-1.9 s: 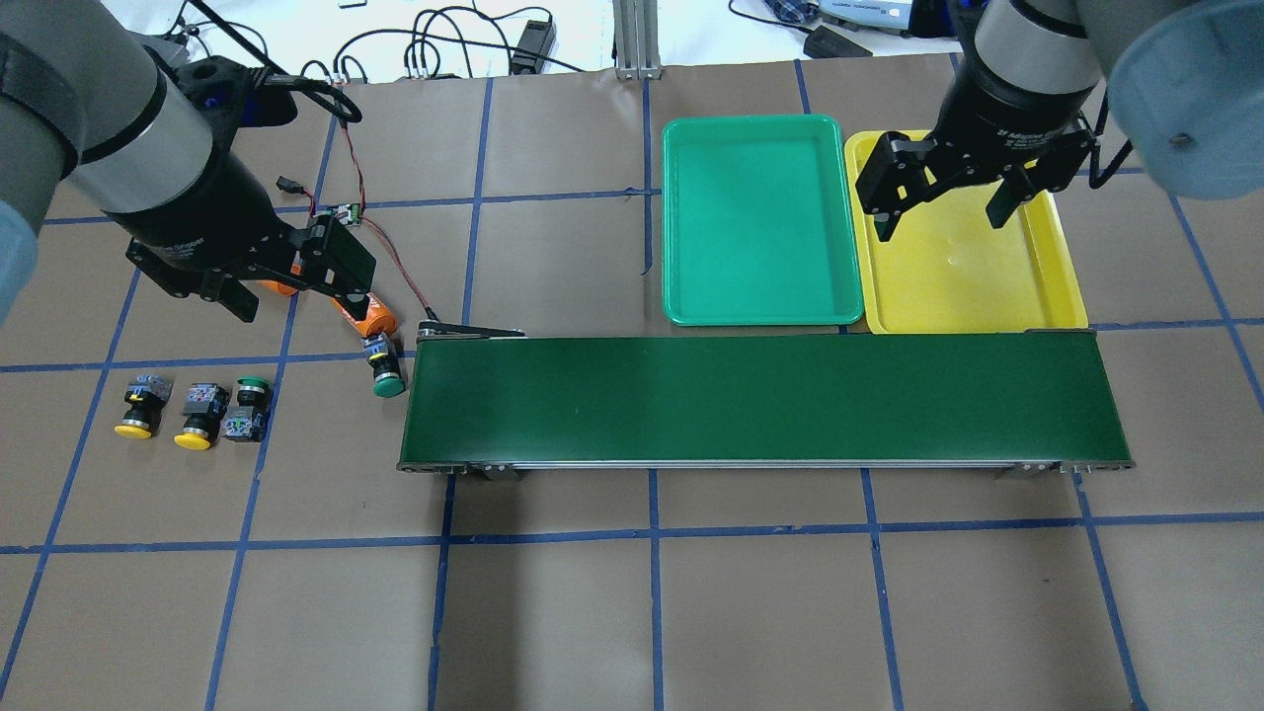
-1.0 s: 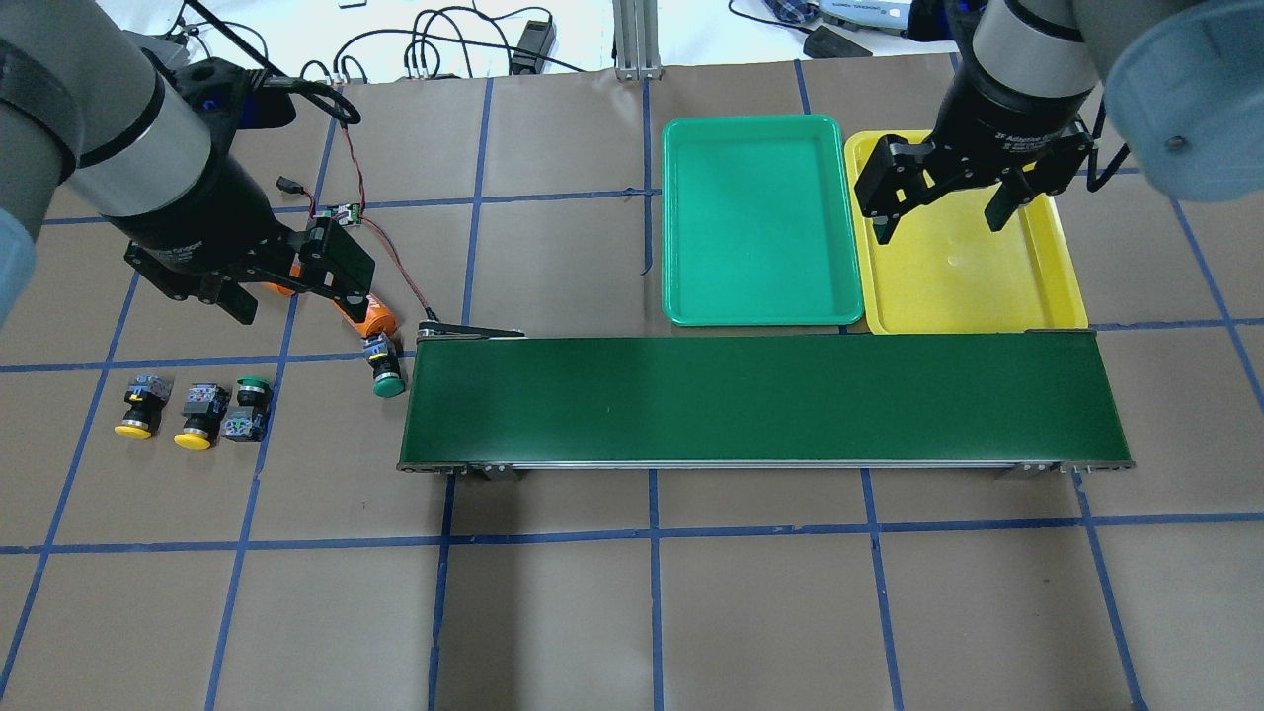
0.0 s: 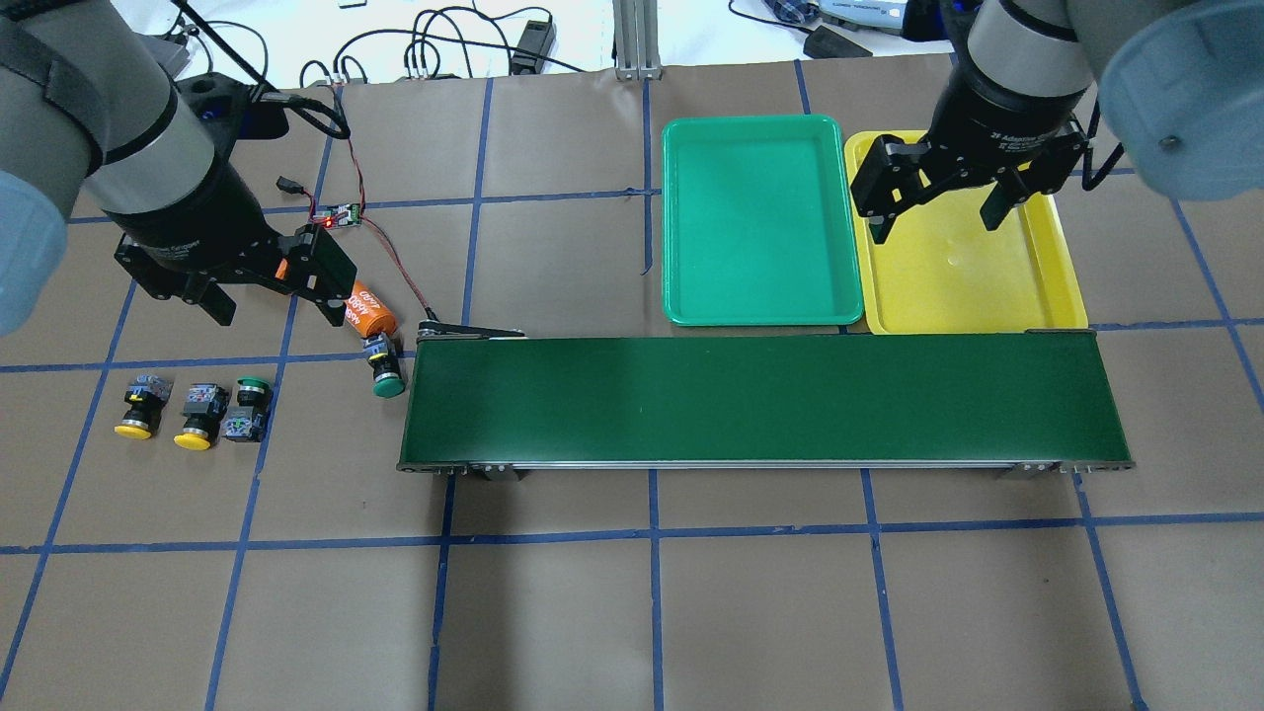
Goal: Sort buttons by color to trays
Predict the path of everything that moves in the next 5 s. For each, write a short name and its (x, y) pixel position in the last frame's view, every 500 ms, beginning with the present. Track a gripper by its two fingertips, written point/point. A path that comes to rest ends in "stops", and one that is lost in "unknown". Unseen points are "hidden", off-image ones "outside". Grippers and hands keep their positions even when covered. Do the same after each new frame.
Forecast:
robot's left gripper: (238, 318)/(339, 318) (256, 312)/(355, 310) (252, 310)/(350, 308) (190, 278)/(275, 286) (181, 263)/(251, 279) (215, 251)/(275, 272) (235, 247)/(289, 271) (244, 252)/(296, 276) (243, 246)/(295, 270) (245, 248)/(296, 272) (249, 254)/(297, 278)
robot's right gripper: (880, 234)/(982, 222) (878, 235)/(980, 223) (879, 236)/(981, 224) (891, 227)/(993, 217) (896, 228)/(995, 221) (892, 237)/(987, 229) (892, 239)/(987, 230) (903, 229)/(1004, 222) (908, 223)/(1012, 226) (911, 229)/(1016, 234) (910, 233)/(1015, 238)

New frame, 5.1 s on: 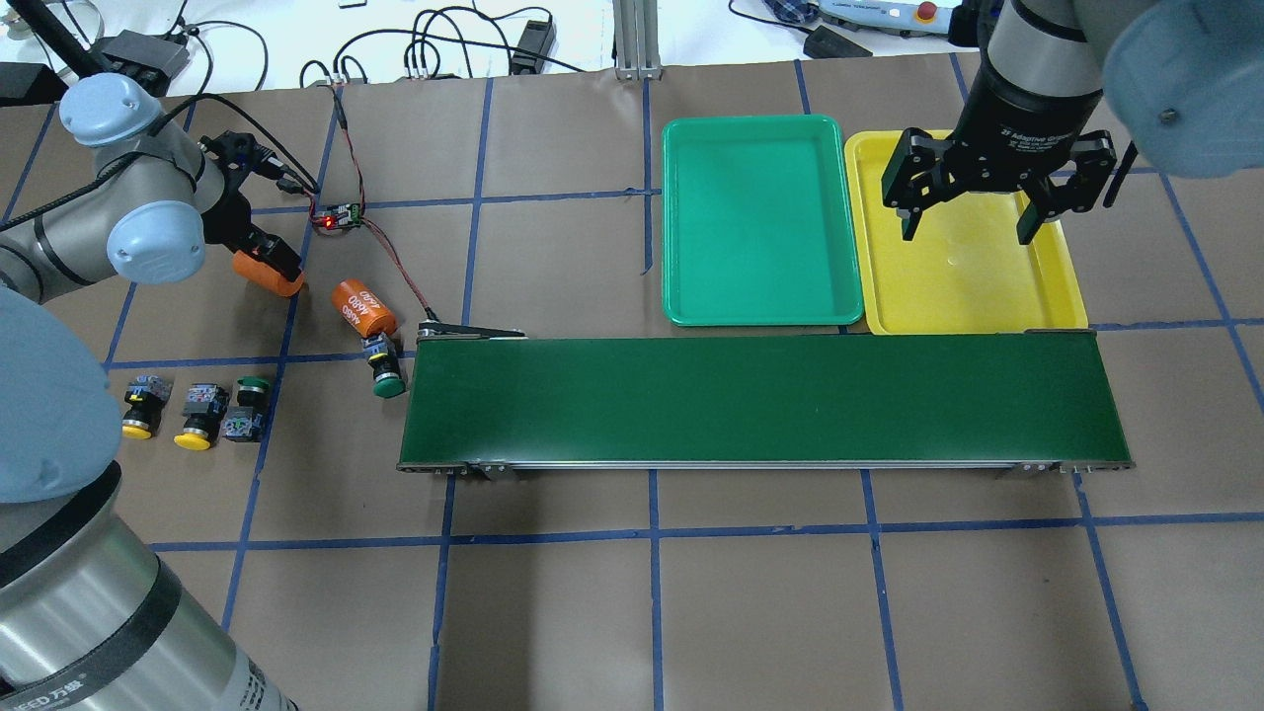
plain orange cylinder: (269, 271) (297, 276) (325, 281) (365, 307) (409, 338) (452, 369) (467, 374) (482, 379) (499, 381) (519, 381) (536, 381)
robot's left gripper: (250, 256)/(297, 278) (237, 249)/(291, 262) (278, 267)/(344, 268) (388, 317)/(458, 315) (416, 354)/(485, 354) (421, 364)/(489, 366) (427, 372)/(500, 375) (422, 338)/(498, 344) (322, 287)/(390, 301) (296, 290)/(350, 316) (318, 290)/(367, 316)
robot's right gripper: (911, 232)/(1017, 236) (913, 228)/(1019, 232) (919, 227)/(1026, 228) (942, 225)/(1052, 218) (922, 222)/(1030, 219) (891, 213)/(994, 215) (886, 202)/(987, 200) (880, 215)/(980, 211) (881, 218)/(982, 217) (881, 222)/(981, 220) (878, 231)/(978, 230)

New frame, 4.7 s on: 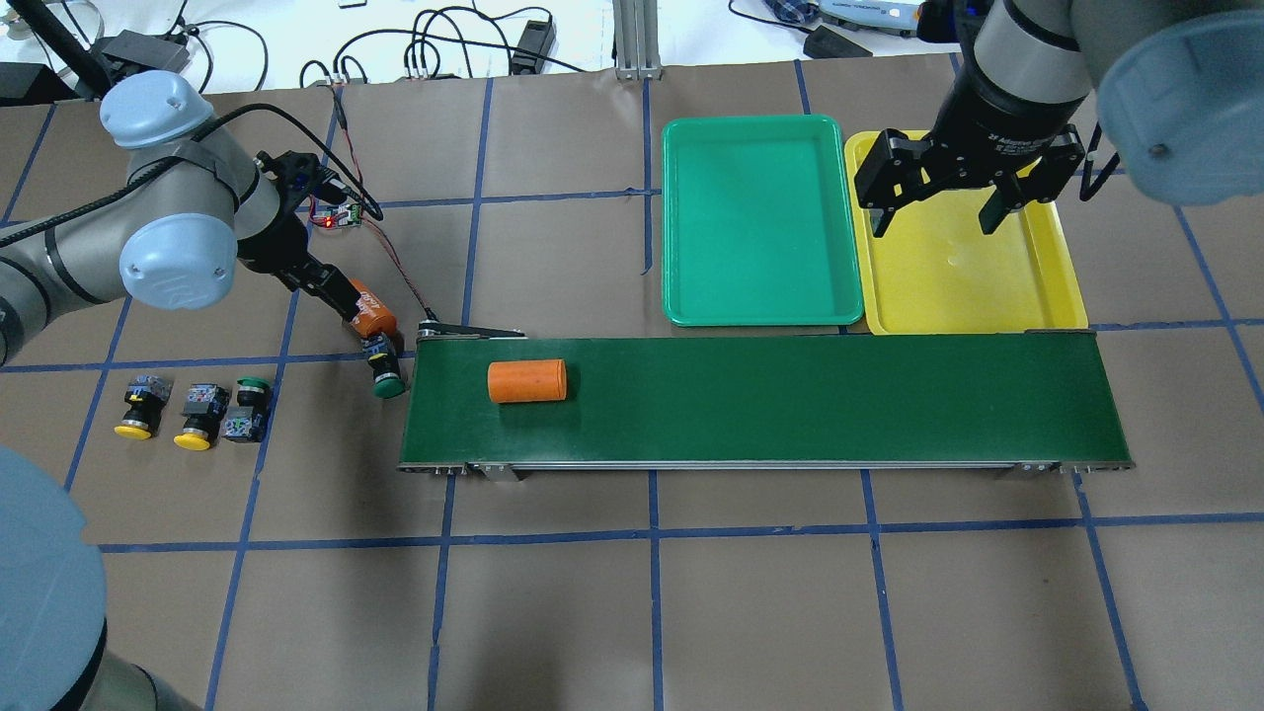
plain orange cylinder: (527, 381) (544, 381) (562, 381) (580, 381) (598, 381) (616, 381) (635, 381) (653, 381) (671, 385) (689, 387) (707, 387)
orange cylinder marked 4680: (363, 310) (363, 310) (364, 310) (366, 310) (367, 309) (361, 300) (353, 295) (395, 334) (439, 369) (458, 378) (469, 379)
robot's left gripper: (304, 290)/(355, 317) (327, 291)/(375, 316) (335, 293)/(383, 317) (342, 300)/(388, 323) (347, 305)/(390, 326) (340, 293)/(385, 315) (320, 285)/(375, 296) (367, 339)/(433, 337) (416, 381)/(483, 376) (423, 389)/(489, 385) (418, 380)/(489, 375)

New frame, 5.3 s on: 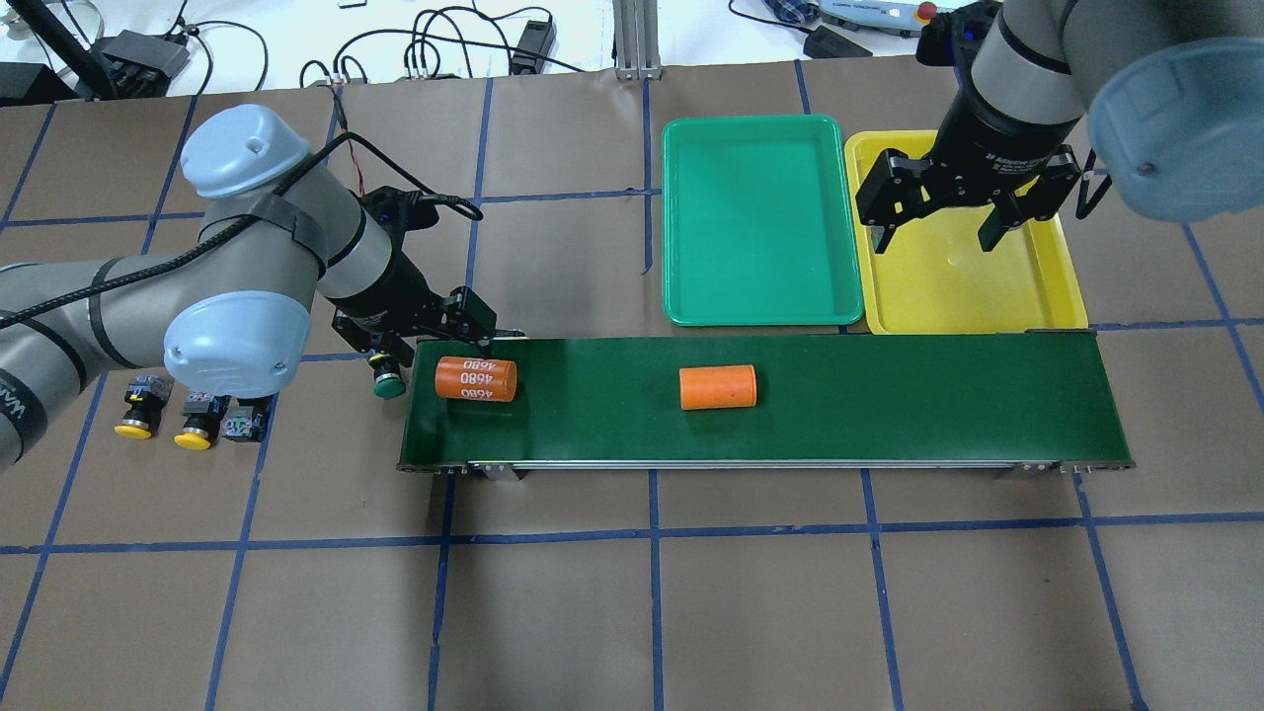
plain orange cylinder: (717, 387) (736, 387) (753, 387) (770, 387) (789, 387) (807, 386) (826, 385) (845, 385) (864, 385) (883, 385) (903, 385)
orange cylinder marked 4680: (476, 379) (493, 379) (510, 381) (528, 381) (545, 381) (562, 381) (580, 381) (599, 381) (617, 381) (635, 381) (654, 381)
green push button: (383, 367) (383, 367) (383, 367) (383, 367) (378, 363) (369, 357) (361, 350) (357, 340) (391, 342) (419, 376) (431, 385)
robot's left gripper: (416, 362)/(487, 355) (357, 328)/(428, 312) (317, 331)/(385, 310) (316, 342)/(380, 316) (337, 353)/(398, 325) (347, 359)/(403, 335) (361, 347)/(383, 339) (331, 317)/(355, 312) (388, 318)/(414, 318) (422, 354)/(447, 355) (430, 368)/(454, 369)

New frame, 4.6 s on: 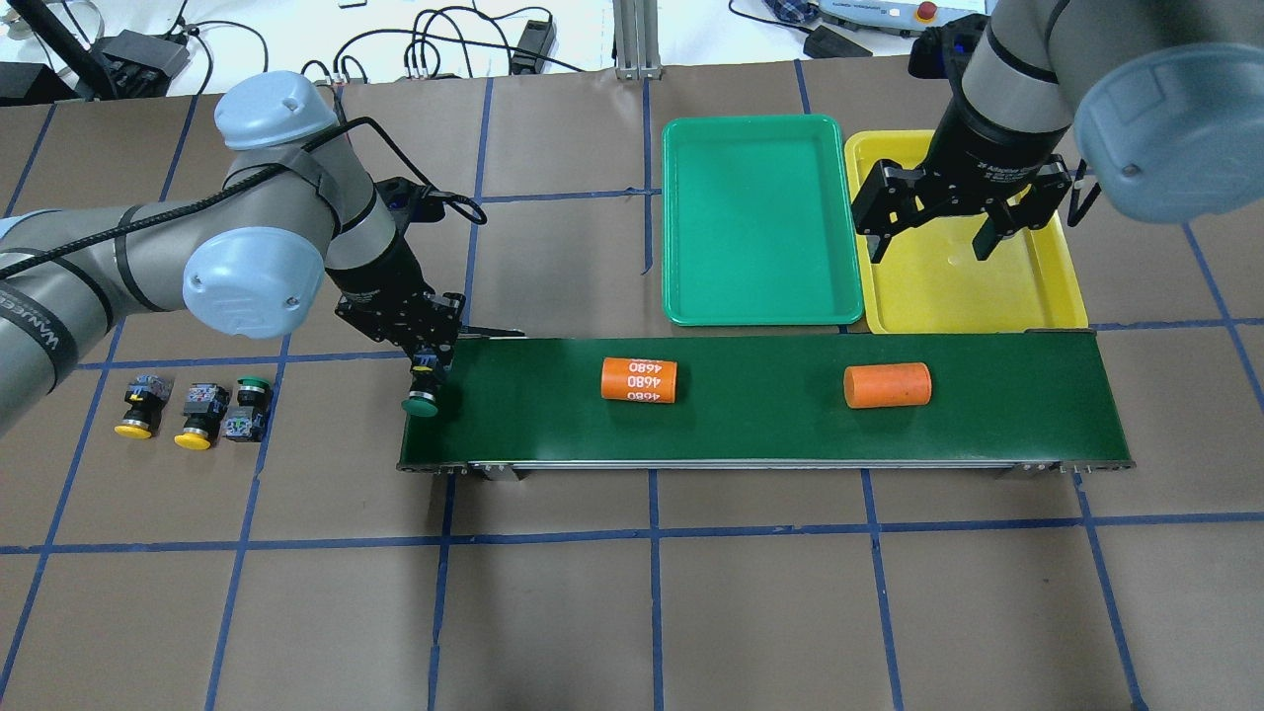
plain orange cylinder: (887, 385) (906, 385) (926, 385) (945, 385) (964, 384) (984, 383) (1004, 383) (1023, 383) (1043, 383) (1062, 383) (1082, 383)
orange cylinder marked 4680: (638, 381) (657, 381) (677, 381) (695, 381) (714, 381) (733, 381) (752, 381) (771, 380) (790, 379) (809, 379) (826, 379)
green push button: (425, 383) (433, 386) (441, 388) (456, 389) (476, 389) (495, 388) (513, 387) (531, 387) (549, 387) (568, 387) (585, 387)
robot's left gripper: (424, 360)/(449, 361) (430, 368)/(455, 369) (433, 366)/(459, 368) (417, 355)/(477, 356) (334, 308)/(410, 310) (224, 340)/(298, 342) (216, 385)/(283, 391) (229, 398)/(292, 407) (237, 402)/(294, 412) (255, 409)/(283, 414) (246, 389)/(268, 394)
robot's right gripper: (877, 254)/(974, 252) (877, 256)/(974, 254) (877, 257)/(974, 255) (877, 257)/(974, 255) (875, 259)/(972, 257) (867, 265)/(960, 258) (844, 272)/(932, 267) (828, 283)/(915, 283) (811, 298)/(898, 299) (809, 306)/(895, 307) (800, 313)/(884, 314)

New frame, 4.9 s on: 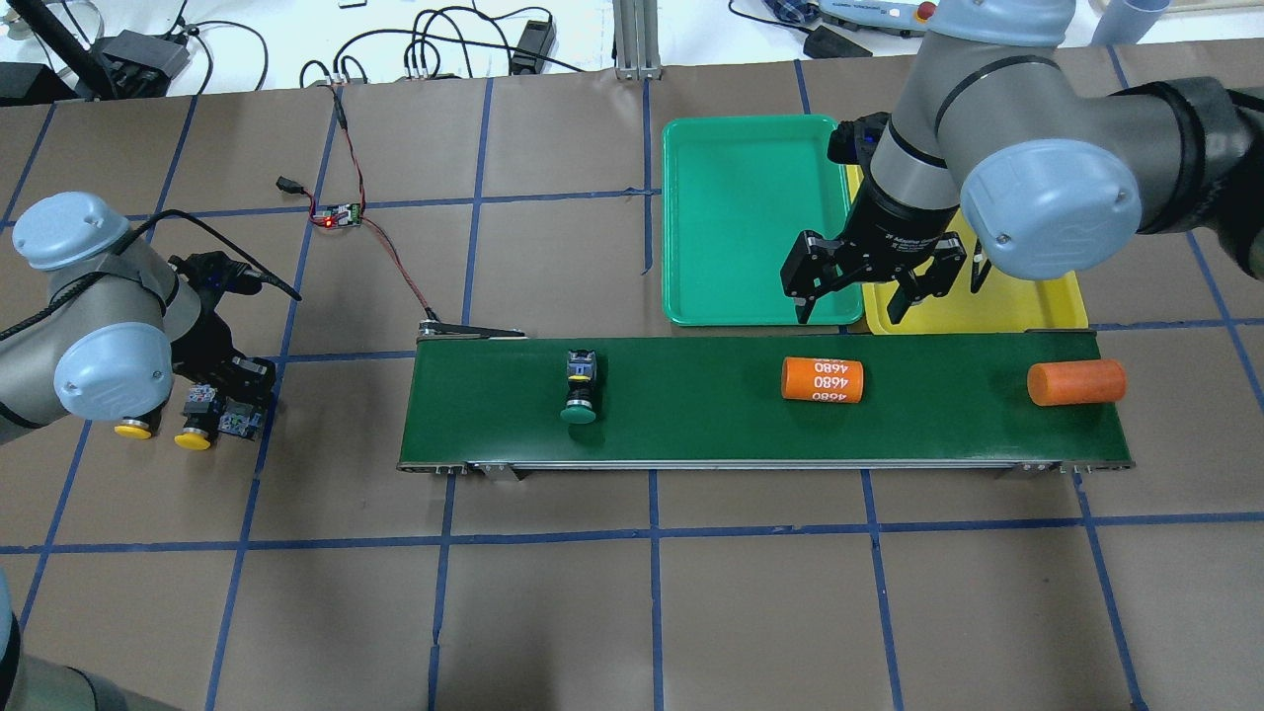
plain orange cylinder: (1076, 383) (1098, 382) (1119, 382) (1133, 378) (1134, 347) (1146, 346) stops
orange cylinder marked 4680: (822, 379) (839, 379) (856, 379) (875, 379) (894, 379) (912, 379) (930, 380) (948, 381) (966, 380) (983, 379) (1001, 379)
green push button: (581, 387) (597, 387) (614, 387) (632, 387) (650, 387) (667, 387) (685, 387) (701, 387) (719, 387) (736, 387) (752, 387)
green push button: (245, 405) (289, 373) (333, 342) (384, 333) (412, 352) (424, 366) (438, 375) (454, 383) (471, 385) (488, 385) (505, 385)
robot's left gripper: (250, 399)/(271, 404) (248, 347)/(272, 351) (311, 313)/(336, 315) (385, 326)/(411, 326) (408, 348)/(433, 348) (420, 361)/(445, 361) (435, 371)/(459, 372) (425, 359)/(475, 362) (342, 301)/(415, 300) (199, 315)/(271, 311) (171, 358)/(238, 357)
robot's right gripper: (804, 315)/(888, 316) (784, 308)/(867, 312) (780, 306)/(861, 309) (782, 302)/(863, 306) (792, 301)/(873, 304) (801, 301)/(884, 303) (828, 309)/(912, 307) (858, 302)/(941, 300) (879, 305)/(963, 305) (887, 311)/(971, 311) (902, 312)/(986, 313)

